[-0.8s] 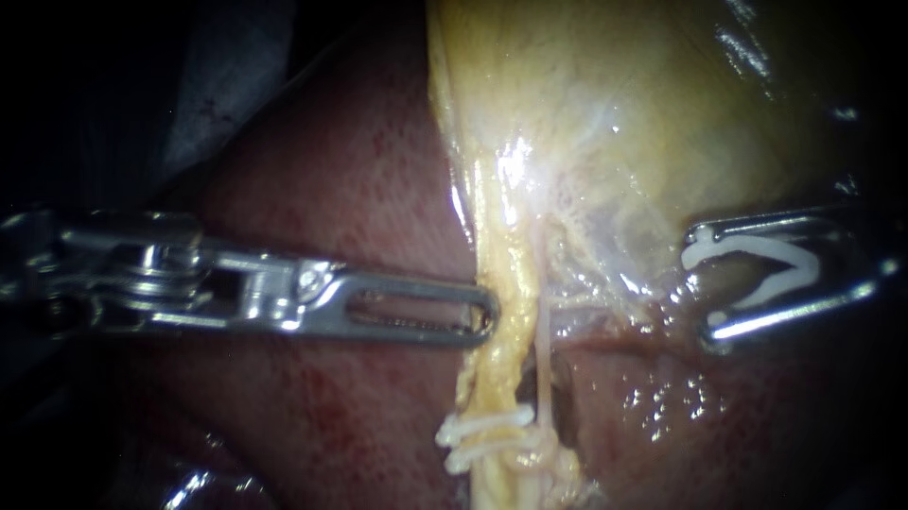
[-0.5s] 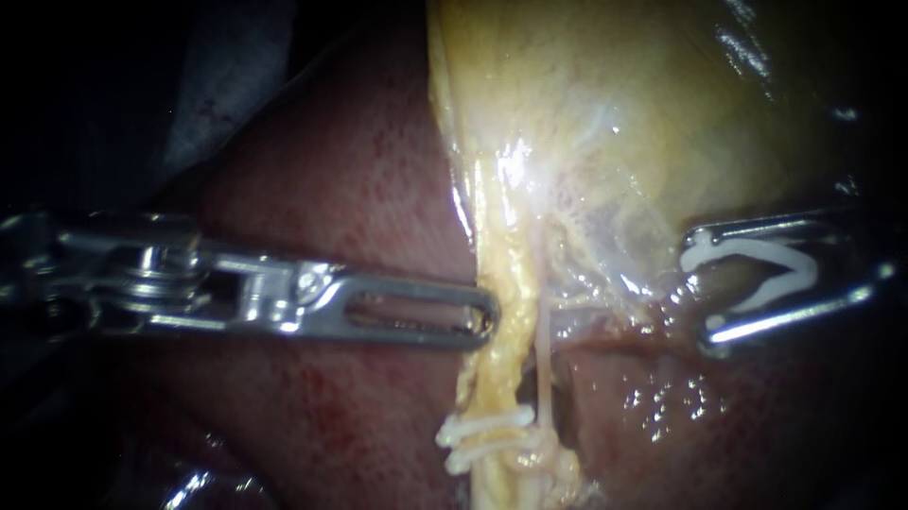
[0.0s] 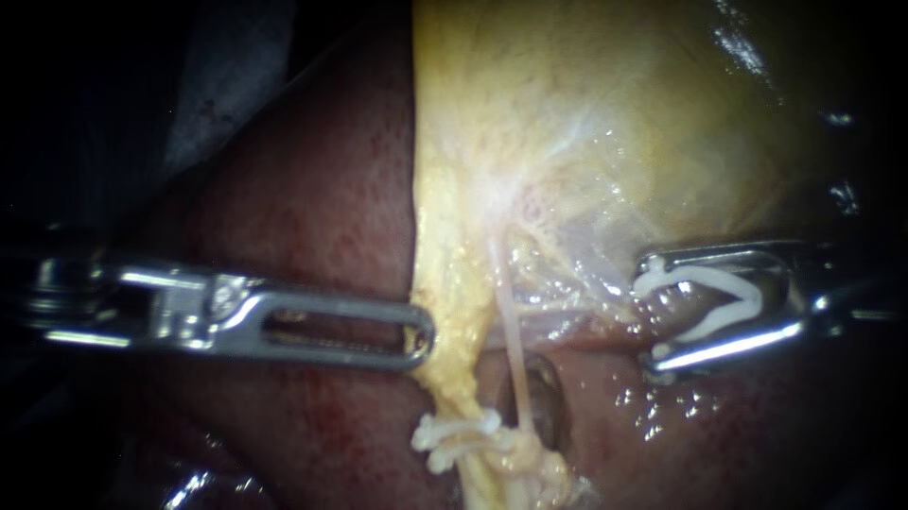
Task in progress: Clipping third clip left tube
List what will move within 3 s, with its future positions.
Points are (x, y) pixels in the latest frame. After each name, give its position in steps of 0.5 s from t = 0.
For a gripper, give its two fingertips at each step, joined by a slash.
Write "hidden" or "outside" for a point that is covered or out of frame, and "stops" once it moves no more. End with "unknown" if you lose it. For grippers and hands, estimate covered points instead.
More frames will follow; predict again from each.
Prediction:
white surgical clip: (699, 307) (613, 364) (543, 394) (484, 406) (442, 409) (435, 403) (437, 400)
left gripper: (431, 339)/(427, 330) (417, 337)/(413, 327) (423, 343)/(419, 333) (432, 348)/(427, 337) (440, 351)/(434, 340) stops
right gripper: (638, 264)/(644, 370) (559, 319)/(556, 425) (497, 350)/(485, 454) (444, 368)/(424, 464) (404, 377)/(385, 466) (394, 373)/(377, 460) (392, 380)/(379, 446)

